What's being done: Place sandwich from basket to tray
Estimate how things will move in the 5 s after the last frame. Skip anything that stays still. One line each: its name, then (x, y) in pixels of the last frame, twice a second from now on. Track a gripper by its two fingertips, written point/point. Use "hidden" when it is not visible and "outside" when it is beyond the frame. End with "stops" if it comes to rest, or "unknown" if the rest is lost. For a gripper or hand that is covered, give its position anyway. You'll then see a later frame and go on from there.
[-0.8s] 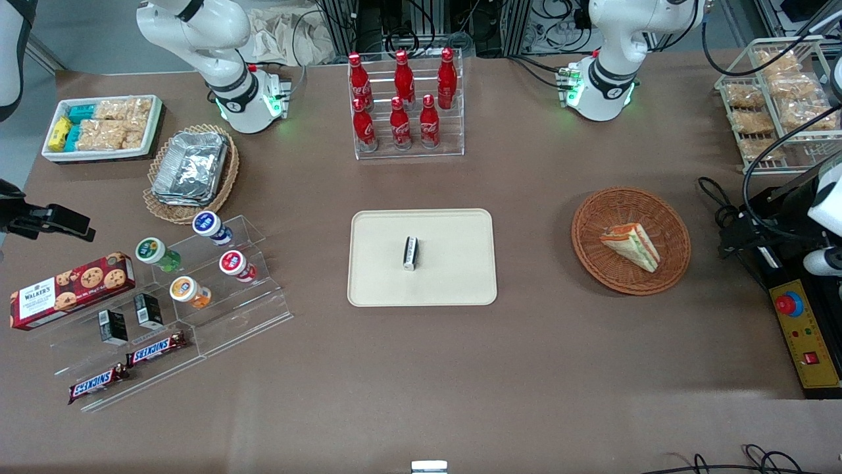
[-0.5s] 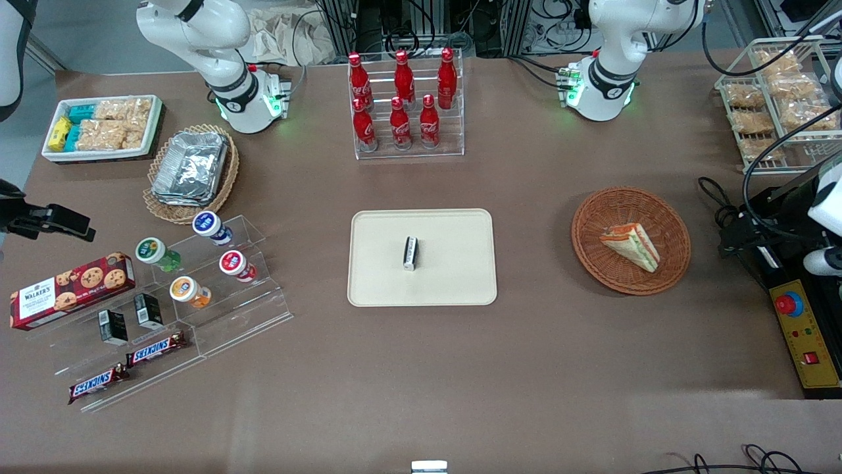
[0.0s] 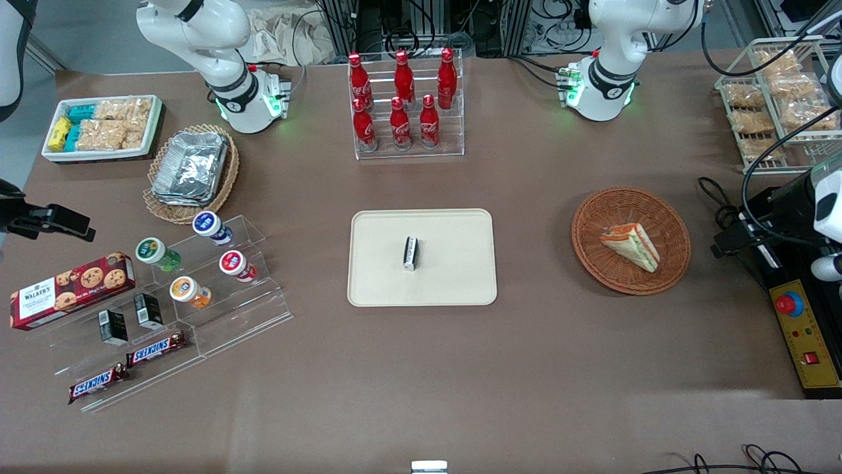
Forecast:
triangular sandwich: (631, 245) (631, 245) (631, 245) (631, 245) (631, 245) (631, 245) (631, 245) (636, 244) (658, 237) (696, 226) (591, 239)
gripper: (715, 255)/(762, 244) (700, 264)/(730, 232) (677, 247)/(704, 216) (649, 244)/(671, 217) (638, 252)/(658, 226) (628, 256)/(648, 231) (622, 254)/(640, 231) (626, 250)/(633, 239) (660, 236)/(667, 229) (689, 216)/(703, 214) (580, 220)/(593, 221)

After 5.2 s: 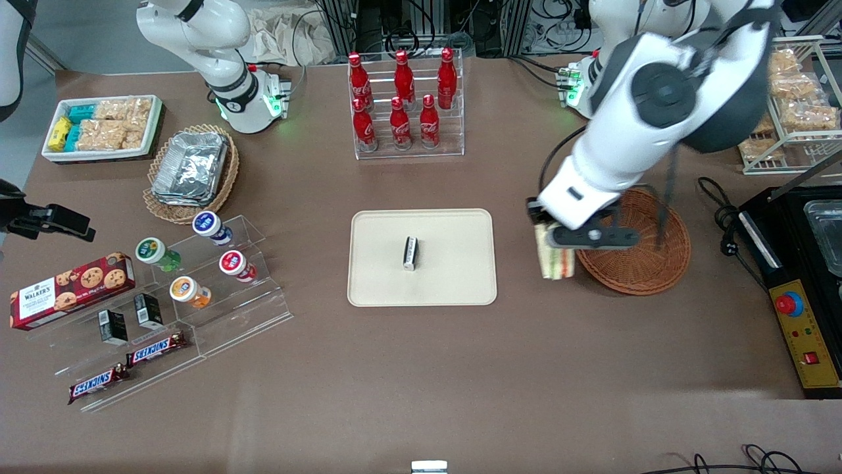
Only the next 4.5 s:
triangular sandwich: (554, 246) (495, 274) (481, 261) (473, 261) stops
gripper: (544, 229)/(556, 229) (487, 260)/(497, 260) (471, 248)/(480, 248) (467, 252)/(476, 252) (462, 254)/(484, 255) (460, 259)/(496, 260) (529, 268)/(572, 265) (637, 264)/(688, 259) (697, 233)/(748, 221) (730, 218)/(784, 213)

